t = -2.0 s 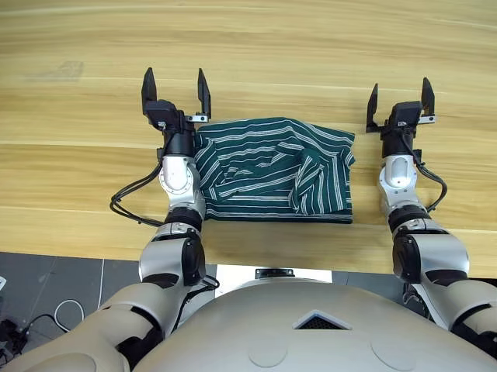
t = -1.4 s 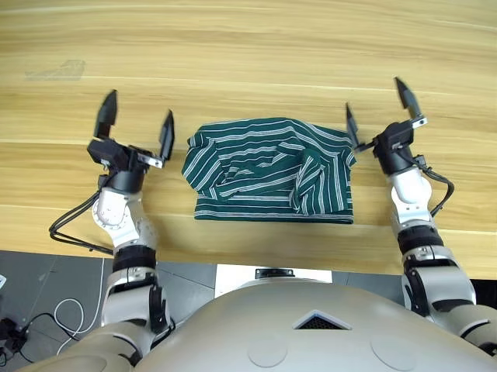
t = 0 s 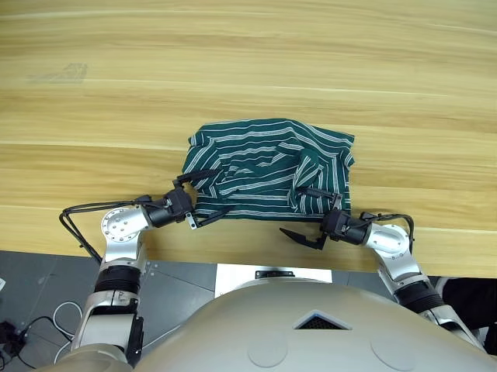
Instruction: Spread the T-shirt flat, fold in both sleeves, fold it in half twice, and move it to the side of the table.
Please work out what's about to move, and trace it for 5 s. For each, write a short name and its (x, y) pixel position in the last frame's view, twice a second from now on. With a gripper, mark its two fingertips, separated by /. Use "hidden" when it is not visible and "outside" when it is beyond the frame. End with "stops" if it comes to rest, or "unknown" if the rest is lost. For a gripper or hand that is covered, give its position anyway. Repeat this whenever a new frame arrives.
green striped T-shirt: (271, 170) (271, 170) (271, 170) (272, 170) (280, 177) (286, 179) (288, 180) (289, 181) hidden (276, 95) (283, 119)
left gripper: (221, 170)/(235, 206) (224, 179)/(231, 198) (219, 184)/(222, 191) (220, 183)/(222, 188) (221, 181)/(224, 185) (220, 176)/(222, 180) (215, 178)/(217, 182) (207, 184)/(210, 188) outside (215, 157)/(217, 160) (212, 180)/(215, 185)
right gripper: (280, 228)/(296, 189) (278, 226)/(294, 188) (284, 215)/(300, 174) (284, 205)/(295, 181) (301, 210)/(303, 205) (331, 178)/(333, 174) (351, 174)/(353, 170) (365, 188)/(367, 184) outside (349, 146)/(352, 142) (350, 187)/(353, 182)

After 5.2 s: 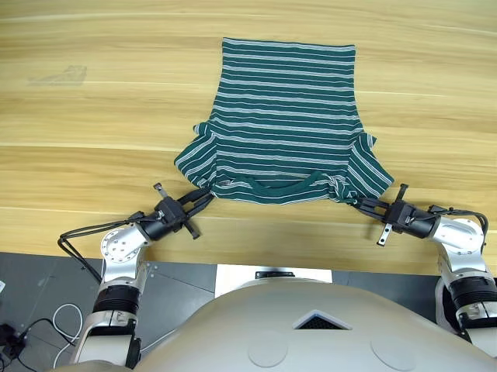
green striped T-shirt: (285, 128) (286, 128) (287, 128) (287, 136) (287, 136) (284, 145) stops
left gripper: (211, 189)/(214, 195) (195, 130)/(210, 144) (179, 71)/(207, 93) (223, 124)/(242, 146) (215, 115)/(235, 136) (188, 89)/(215, 117) (120, 130)/(149, 148) (174, 158)/(184, 181) (164, 161)/(175, 182) (172, 156)/(180, 178) (186, 157)/(190, 167)
right gripper: (350, 203)/(353, 198) (342, 166)/(351, 151) (334, 129)/(348, 105) (328, 136)/(342, 115) (331, 133)/(346, 113) (340, 111)/(360, 89) (417, 79)/(449, 69) (434, 55)/(469, 45) (436, 60)/(470, 51) (434, 67)/(467, 58) (439, 69)/(471, 61)

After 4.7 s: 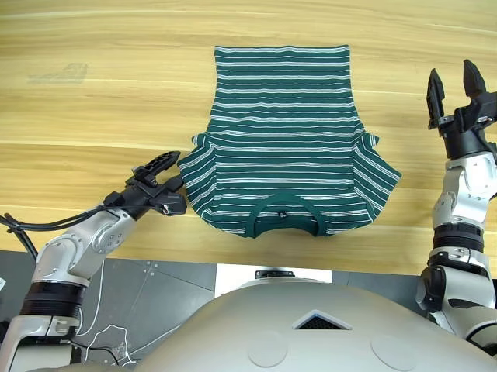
left gripper: (180, 152)/(187, 174) (187, 158)/(190, 163) (193, 153)/(194, 157) (231, 151)/(232, 156) (234, 157)/(237, 170) (235, 161)/(238, 180) (194, 128)/(211, 143) (168, 102)/(196, 115) (176, 102)/(204, 117) (174, 106)/(202, 120) (176, 109)/(204, 123)
right gripper: (433, 69)/(467, 60) (440, 70)/(472, 62) (435, 75)/(466, 68) (428, 76)/(458, 68) (426, 69)/(457, 61) (416, 66)/(447, 54) (413, 127)/(436, 110) (406, 172)/(420, 151) (386, 174)/(395, 154) (385, 190)/(392, 169) (381, 195)/(386, 174)

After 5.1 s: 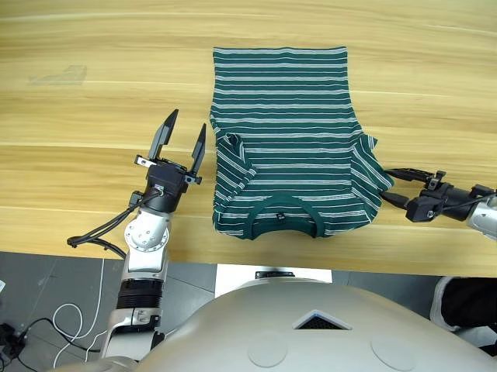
left gripper: (178, 109)/(205, 123) (175, 111)/(203, 124) (172, 112)/(200, 124) (182, 120)/(210, 132) (194, 125)/(220, 139) (213, 144)/(234, 160) (238, 169)/(251, 189) (223, 153)/(241, 174) (169, 123)/(191, 141) (187, 150)/(200, 180) (218, 181)/(215, 213)
right gripper: (380, 193)/(384, 171) (379, 184)/(381, 175) (374, 180)/(376, 176) (352, 178)/(354, 174) (329, 178)/(332, 169) (323, 173)/(329, 158) (324, 157)/(334, 138) (335, 134)/(349, 115) (378, 125)/(393, 104) (370, 171)/(379, 139) (345, 196)/(343, 161)

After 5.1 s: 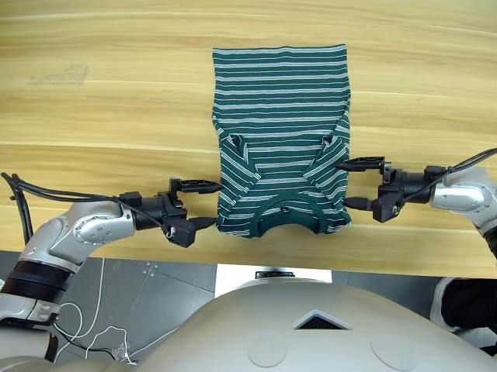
green striped T-shirt: (283, 139) (283, 139) (283, 139) (284, 138) (285, 137) (286, 135) (281, 146) (276, 124) (274, 114) (273, 109) (271, 103)
left gripper: (224, 187)/(218, 220) (229, 187)/(224, 221) (235, 187)/(229, 222) (238, 202)/(235, 221) (241, 208)/(239, 217) (245, 206)/(244, 212) (238, 213)/(238, 218) (221, 149)/(223, 154) (212, 111)/(221, 115) (205, 83)/(222, 87) (198, 56)/(223, 58)
right gripper: (340, 202)/(335, 166) (337, 212)/(333, 175) (334, 223)/(331, 184) (338, 219)/(335, 198) (335, 213)/(333, 203) (329, 206)/(328, 201) (345, 200)/(344, 195) (347, 125)/(350, 117) (332, 93)/(343, 82) (313, 77)/(332, 62) (294, 61)/(321, 43)

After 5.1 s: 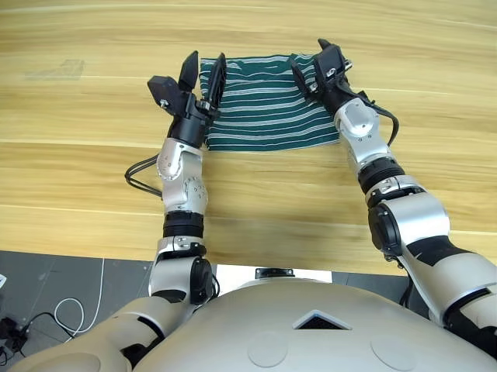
green striped T-shirt: (271, 102) (273, 102) (292, 116) (304, 152) (301, 152) (308, 144) (294, 121) (278, 110) (277, 109) (285, 119) (294, 129)
left gripper: (196, 50)/(223, 53) (194, 35)/(223, 33) (178, 25)/(208, 22) (206, 51)/(234, 56) (214, 33)/(240, 52) (223, 34)/(248, 53) (231, 34)/(257, 52) (238, 51)/(262, 71) (262, 80)/(282, 101) (260, 104)/(281, 118) (252, 122)/(275, 128)
right gripper: (290, 58)/(319, 39) (292, 89)/(320, 71) (311, 105)/(339, 93) (324, 151)/(352, 139) (315, 232)/(326, 205) (335, 194)/(354, 169) (344, 126)/(361, 96) (327, 110)/(346, 82) (335, 115)/(361, 97) (349, 108)/(379, 95) (360, 100)/(392, 89)

